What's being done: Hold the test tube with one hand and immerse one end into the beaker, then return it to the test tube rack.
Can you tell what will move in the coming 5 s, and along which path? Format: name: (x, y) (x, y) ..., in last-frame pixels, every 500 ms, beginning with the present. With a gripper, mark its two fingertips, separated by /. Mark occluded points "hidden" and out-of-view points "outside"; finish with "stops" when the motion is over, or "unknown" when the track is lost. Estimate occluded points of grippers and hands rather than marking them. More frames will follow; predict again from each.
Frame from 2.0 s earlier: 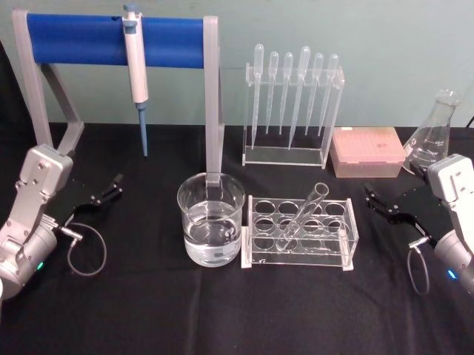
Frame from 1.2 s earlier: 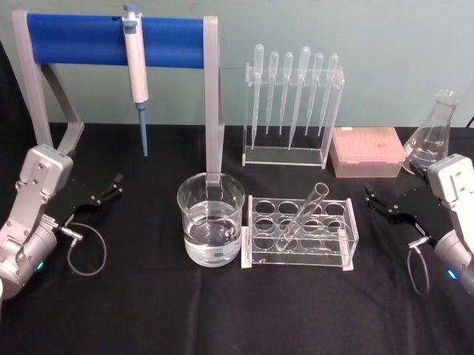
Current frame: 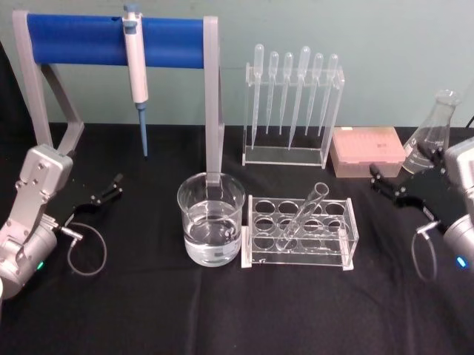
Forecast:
glass test tube: (301, 217) (301, 217) (301, 217) (301, 217) (301, 217) (301, 217) (301, 217) (301, 217) (304, 216) (307, 206) (300, 187)
robot's right gripper: (373, 174)/(417, 151) (378, 172)/(419, 142) (360, 222)/(386, 181) (336, 248)/(350, 202) (318, 234)/(333, 193) (297, 227)/(313, 188) (290, 219)/(308, 181) (291, 215)/(305, 186) (298, 206)/(302, 195) (298, 202)/(302, 193) (290, 181)/(293, 171)

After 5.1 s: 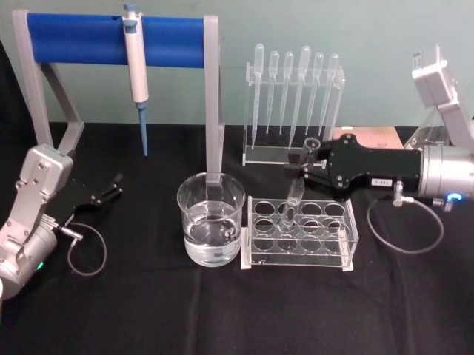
glass test tube: (299, 183) (297, 165) (299, 160) stops
robot's right gripper: (289, 174)/(292, 164) (287, 153)/(290, 143) (288, 147)/(291, 136) stops

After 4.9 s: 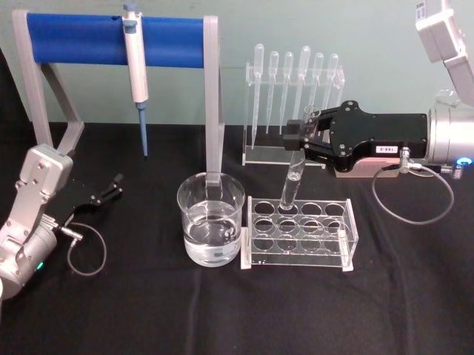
glass test tube: (299, 158) (299, 158) (299, 158) (291, 146) (251, 126) (226, 144) (218, 169) (219, 182) (220, 189) (221, 197) (221, 198)
robot's right gripper: (288, 145)/(291, 134) (288, 145)/(291, 134) (288, 144)/(291, 134) (285, 139)/(288, 128) (243, 106)/(245, 95) (211, 130)/(212, 119) (206, 157)/(208, 146) (207, 180)/(208, 169) (207, 193)/(209, 182) stops

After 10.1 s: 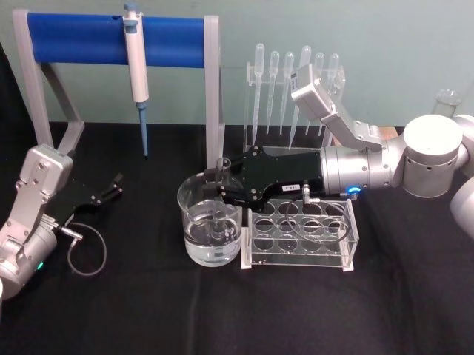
glass test tube: (221, 198) (221, 198) (221, 185) (224, 157) (238, 135) (271, 142) (299, 165) (304, 176) (308, 185) (309, 192) (306, 197)
robot's right gripper: (208, 192)/(209, 181) (208, 192)/(209, 181) (208, 183)/(210, 172) (211, 148)/(212, 137) (224, 123)/(225, 110) (263, 131)/(264, 118) (291, 160)/(293, 147) (298, 167)/(300, 155) (299, 178)/(301, 166) (300, 183)/(303, 171) (299, 187)/(301, 176)

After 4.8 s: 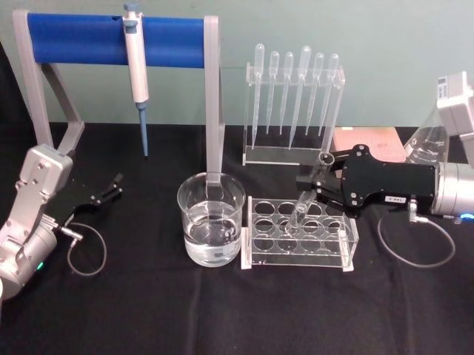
glass test tube: (309, 194) (303, 202) (299, 208) (297, 210) (299, 216) stops
robot's right gripper: (300, 185)/(303, 173) (294, 194)/(296, 183) (289, 200)/(291, 189) (286, 202)/(289, 192) (285, 204)/(288, 189) (281, 205)/(291, 168) (297, 158)/(322, 115) (336, 142)/(378, 117) (338, 157)/(382, 139) stops

